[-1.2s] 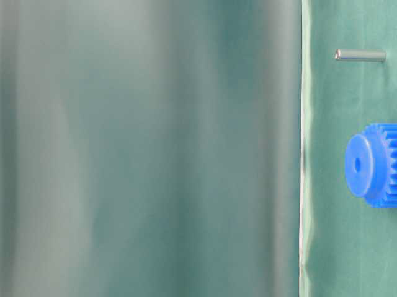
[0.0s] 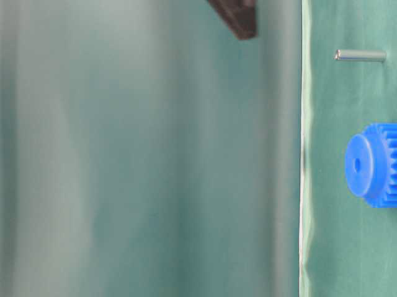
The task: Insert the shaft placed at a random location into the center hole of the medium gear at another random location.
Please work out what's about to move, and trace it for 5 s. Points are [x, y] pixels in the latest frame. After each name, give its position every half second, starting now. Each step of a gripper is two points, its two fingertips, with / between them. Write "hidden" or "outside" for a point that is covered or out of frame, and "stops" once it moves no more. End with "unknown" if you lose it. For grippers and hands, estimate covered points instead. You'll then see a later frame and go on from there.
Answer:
metal shaft: [361, 56] [361, 56] [361, 56] [360, 56] [325, 59] [304, 63] [304, 96] [310, 143] [321, 168] [332, 168] [333, 169]
black robot gripper: [251, 35]/[244, 36] [324, 51]/[308, 47] [346, 62]/[329, 58] [345, 63]/[337, 61] [310, 67]/[305, 64] [288, 70]/[284, 67] [287, 103]/[284, 100] [293, 151]/[289, 147] [303, 177]/[299, 173] [313, 177]/[309, 174] [316, 183]/[312, 178]

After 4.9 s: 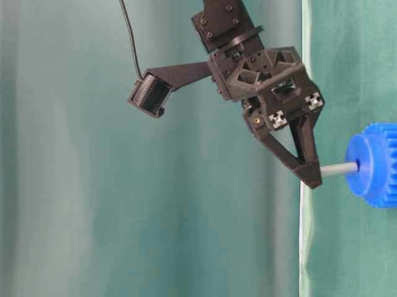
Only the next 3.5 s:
metal shaft: [333, 170] [331, 165] [326, 166] [345, 167] [364, 166] [372, 166] stops
black robot gripper: [316, 184]/[312, 179] [314, 178]/[310, 173] [310, 179]/[306, 175] [328, 180]/[324, 175] [347, 178]/[342, 174] [346, 177]/[339, 172] [332, 177]/[323, 170] [318, 177]/[307, 168]

